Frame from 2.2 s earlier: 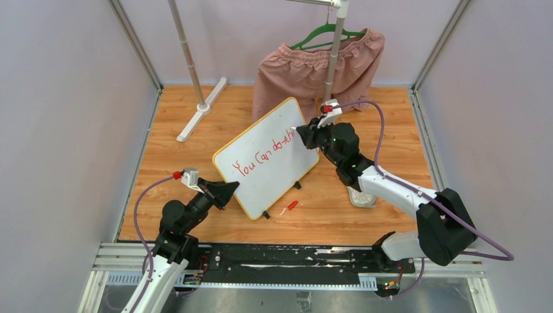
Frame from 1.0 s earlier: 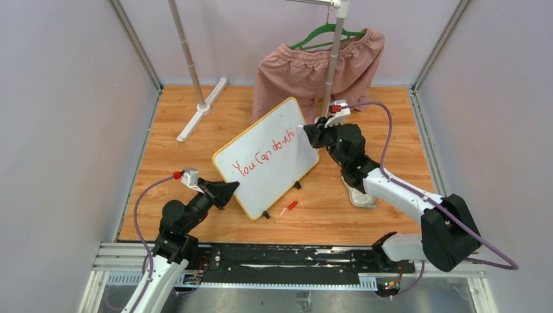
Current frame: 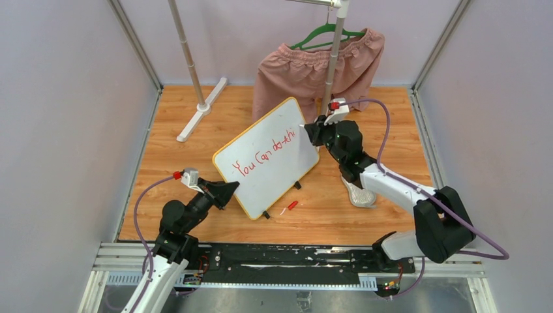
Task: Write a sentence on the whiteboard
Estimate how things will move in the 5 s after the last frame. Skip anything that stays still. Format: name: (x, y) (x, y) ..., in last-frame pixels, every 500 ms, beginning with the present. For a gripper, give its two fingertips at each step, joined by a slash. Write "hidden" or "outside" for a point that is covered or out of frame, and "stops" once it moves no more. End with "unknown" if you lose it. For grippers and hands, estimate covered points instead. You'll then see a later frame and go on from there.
white marker pen: (307, 127) (304, 125) (302, 130) (307, 134) (307, 135) (306, 138) (307, 139) (317, 138) (323, 141) (315, 141) (314, 137)
robot's right gripper: (307, 124)/(308, 124) (304, 123)/(305, 122) (302, 127)/(303, 127) (306, 132)/(308, 132) (307, 133)/(309, 133) (304, 136)/(306, 136) (301, 138)/(302, 137) (317, 134)/(318, 134) (323, 138)/(324, 138) (315, 139)/(316, 139) (315, 134)/(316, 134)

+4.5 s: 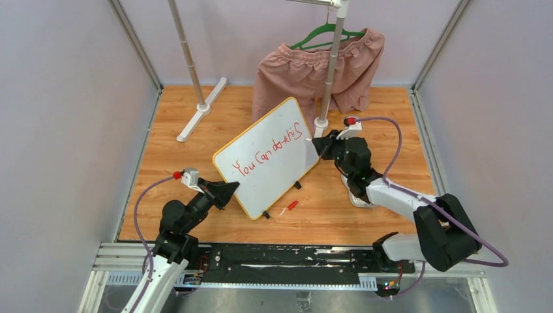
white marker pen: (314, 141) (314, 137) (314, 134) (313, 134) (313, 133) (315, 131) (316, 130) (320, 132) (329, 138) (337, 143) (337, 148)
robot's left gripper: (237, 182)/(238, 182) (237, 182)/(238, 182) (237, 182)/(238, 182) (237, 182)/(238, 182) (237, 182)/(238, 182) (237, 182)/(238, 182) (237, 182)/(238, 182) (236, 182)/(239, 183) (227, 183)/(242, 185) (220, 191)/(234, 184) (216, 200)/(229, 188)
robot's right gripper: (314, 138)/(316, 138) (315, 134)/(316, 134) (315, 131)/(316, 131) (313, 132)/(314, 132) (312, 131)/(313, 131) (316, 128)/(317, 128) (316, 127)/(318, 127) (321, 127)/(322, 127) (333, 134)/(334, 134) (338, 141)/(339, 141) (338, 145)/(339, 145)

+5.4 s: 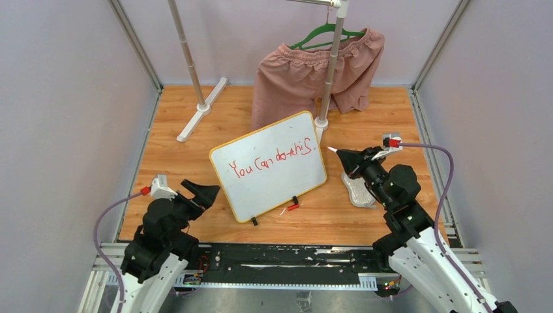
white marker pen: (339, 152) (340, 160) (345, 167) (362, 174) (370, 175) stops
robot's left gripper: (203, 198)/(217, 185) (209, 184)/(229, 188) (233, 176)/(252, 190) (277, 196)/(292, 220) (303, 206)/(311, 224) (294, 199)/(305, 216) (291, 204)/(300, 217) (291, 204)/(299, 214) (295, 208)/(299, 214) (293, 205)/(302, 217) (297, 206)/(305, 216)
robot's right gripper: (339, 150)/(341, 149) (340, 157)/(341, 156) (342, 164)/(344, 164) (362, 171)/(363, 170) (375, 171)/(377, 170) stops

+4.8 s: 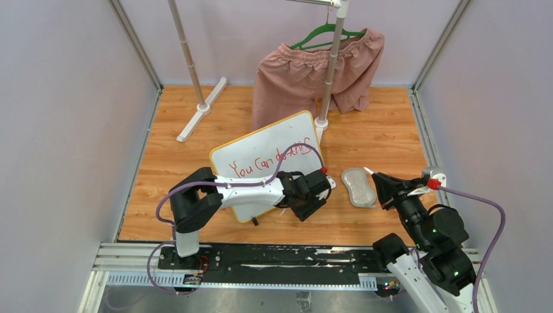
white marker pen: (374, 175) (374, 175) (373, 175) (374, 175) (375, 175) (360, 170) (342, 164) (325, 159) (313, 164) (307, 166) (306, 166)
red marker cap: hidden hidden hidden hidden hidden hidden (269, 192) (266, 188) (265, 182) stops
robot's left gripper: (298, 204)/(306, 215) (294, 210)/(301, 219) (296, 211)/(301, 218) (299, 214)/(300, 214) (297, 208)/(297, 209) (295, 200)/(296, 200) (272, 195)/(273, 195) (262, 187)/(262, 187) (264, 179)/(265, 180) stops
robot's right gripper: (375, 172)/(377, 172) (375, 172)/(377, 172) (374, 172)/(376, 172) (374, 172)/(376, 172) (376, 172)/(378, 171) (369, 173)/(371, 173) (344, 167)/(345, 166) (302, 140)/(303, 138) (299, 149)/(301, 148) (312, 166)/(313, 164) (309, 165)/(310, 163)

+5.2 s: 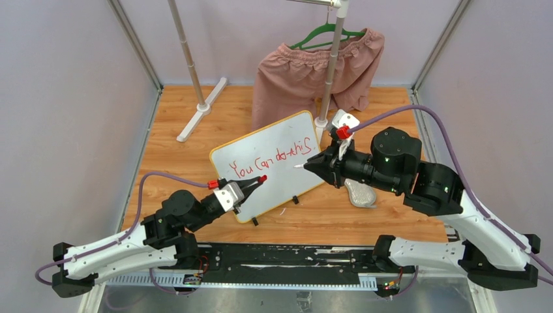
white marker pen: (306, 166) (299, 172) (293, 178) (290, 178) (289, 177) (287, 176) (283, 177) (281, 180) stops
robot's right gripper: (305, 163)/(306, 162) (295, 174)/(296, 172) (291, 176)/(292, 174) (288, 176)/(289, 174) (287, 177)/(288, 175) (282, 174)/(283, 172) (281, 175)/(282, 173) (278, 178)/(279, 176) (278, 180)/(279, 178) (277, 175)/(278, 173) (276, 176)/(277, 174)

